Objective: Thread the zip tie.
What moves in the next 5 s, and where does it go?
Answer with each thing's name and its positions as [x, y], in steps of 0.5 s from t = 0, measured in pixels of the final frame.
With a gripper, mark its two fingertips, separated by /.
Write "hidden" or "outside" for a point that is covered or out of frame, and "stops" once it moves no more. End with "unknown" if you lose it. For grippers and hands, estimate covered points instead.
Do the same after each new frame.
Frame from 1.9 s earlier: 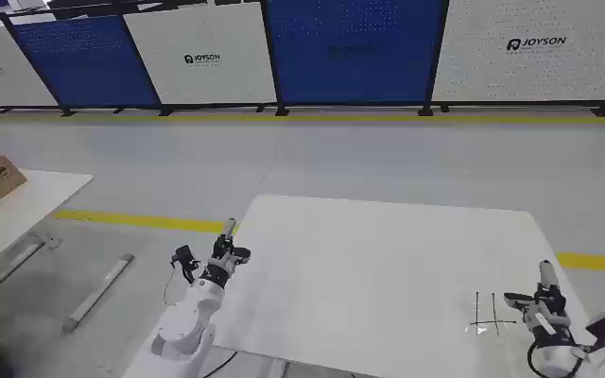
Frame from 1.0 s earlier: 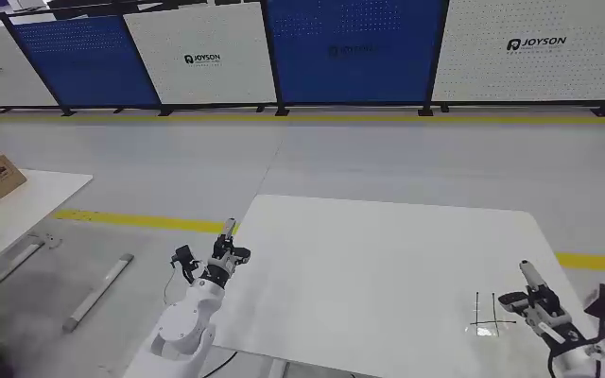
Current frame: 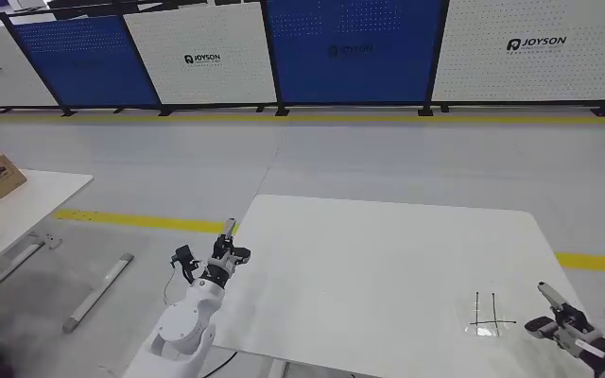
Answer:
black zip tie: [493, 321] [493, 321] [493, 321] [493, 321] [493, 321] [493, 321] [494, 321] [497, 321] [500, 317] [499, 309] [492, 302]
robot's right gripper: [541, 283]/[530, 321] [532, 295]/[531, 332] [526, 296]/[527, 332] [521, 299]/[522, 332] [515, 308]/[518, 326] [510, 311]/[513, 323] [509, 315]/[510, 318] [516, 311]/[516, 311] [518, 312]/[518, 312] [520, 304]/[519, 304] [518, 299]/[517, 299]

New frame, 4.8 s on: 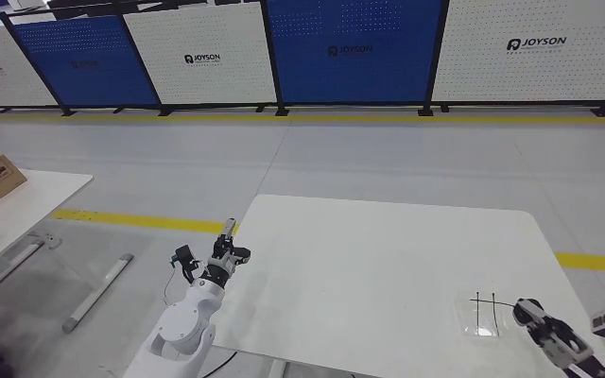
black zip tie: [496, 302] [485, 302] [475, 301] [441, 298] [431, 300] [421, 300] [420, 300] [422, 300] [422, 295] [423, 289] [419, 288]
robot's left gripper: [243, 249]/[231, 217] [243, 249]/[231, 217] [243, 249]/[231, 217] [243, 249]/[231, 217] [243, 249]/[231, 217] [243, 249]/[231, 217] [243, 249]/[231, 217] [246, 248]/[235, 216] [277, 272]/[273, 242] [288, 280]/[284, 248] [307, 294]/[308, 261]
robot's right gripper: [518, 299]/[517, 299] [515, 298]/[515, 298] [497, 299]/[496, 299] [458, 293]/[458, 293] [447, 294]/[446, 294] [432, 293]/[432, 294] [438, 289]/[438, 289] [438, 292]/[438, 292] [438, 292]/[438, 292] [439, 280]/[438, 281] [432, 281]/[432, 281]

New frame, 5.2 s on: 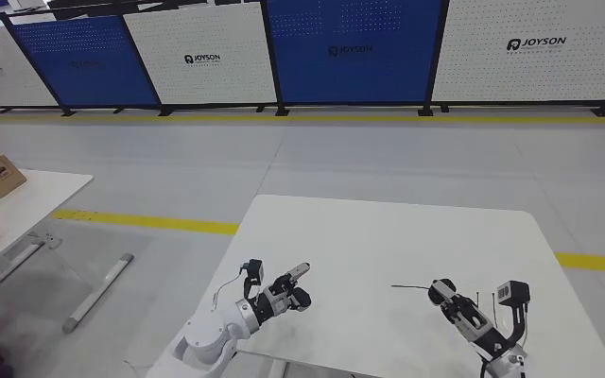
black zip tie: [417, 287] [411, 290] [405, 293] [405, 293] [405, 293] [405, 293] [397, 293] stops
robot's left gripper: [307, 294]/[308, 261] [346, 311]/[348, 275] [345, 309]/[349, 274] [365, 318]/[372, 281] [376, 319]/[382, 279] [385, 302]/[389, 265] [385, 303]/[390, 266] [386, 304]/[393, 268] [388, 300]/[397, 274] [395, 293]/[399, 285] [396, 294]/[401, 286]
robot's right gripper: [432, 281]/[432, 281] [432, 281]/[432, 281] [418, 286]/[418, 286] [419, 286]/[419, 286] [419, 286]/[419, 286] [419, 286]/[419, 286] [408, 286]/[407, 286] stops

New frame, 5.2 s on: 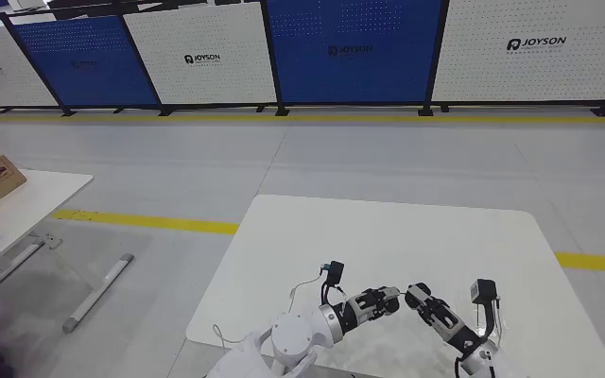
black zip tie: [393, 293] [392, 295] [389, 291] [365, 287] [363, 275] [354, 248] [355, 248] [358, 252] [371, 273] [373, 289] [370, 296]
robot's left gripper: [397, 293]/[401, 287] [399, 290]/[399, 289] [396, 287]/[396, 286] [374, 282]/[374, 282] [372, 271]/[372, 270] [362, 242]/[361, 242] [363, 245]/[363, 245] [362, 241]/[362, 241] [382, 275]/[382, 275] [384, 285]/[384, 285] [376, 296]/[376, 296]
robot's right gripper: [408, 286]/[407, 286] [408, 286]/[407, 286] [413, 282]/[410, 293] [454, 280]/[436, 296] stops

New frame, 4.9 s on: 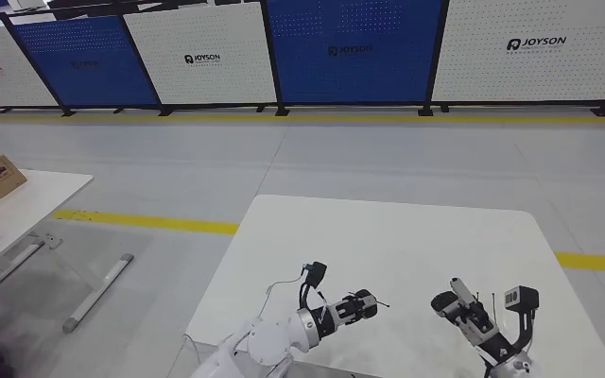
black zip tie: [369, 299] [373, 285] [381, 288] [384, 291] [382, 285] [391, 308] [401, 331] [400, 322] [376, 290] stops
robot's left gripper: [377, 296]/[378, 296] [382, 282]/[382, 281] [391, 284]/[391, 284] [394, 288]/[394, 288] [391, 281]/[391, 281] [403, 325]/[404, 325] [411, 329]/[411, 328] [409, 319]/[410, 319] [384, 287]/[384, 286] stops
robot's right gripper: [454, 280]/[436, 296] [454, 280]/[436, 296] [454, 280]/[436, 296] [454, 280]/[436, 296] [454, 280]/[436, 296] [454, 280]/[436, 296] [454, 280]/[436, 296] [454, 280]/[436, 296] [454, 280]/[436, 296] [457, 282]/[450, 297] [471, 282]/[483, 302]

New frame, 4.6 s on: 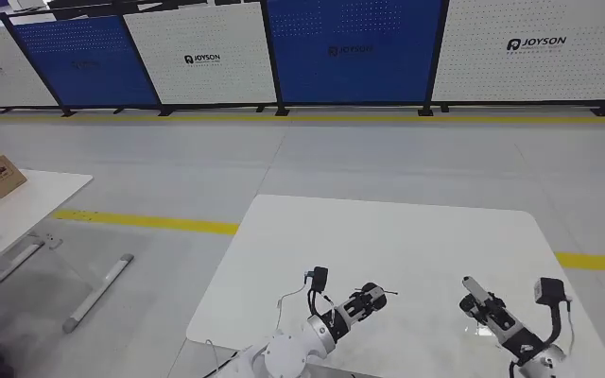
robot's right gripper: [465, 279]/[465, 296] [471, 282]/[483, 302] [475, 290]/[510, 304] [475, 288]/[510, 302] [477, 294]/[524, 304] [479, 292]/[533, 302] [459, 308]/[509, 308] [456, 304]/[503, 303] [457, 304]/[501, 306] [467, 310]/[490, 313] [466, 312]/[489, 315]

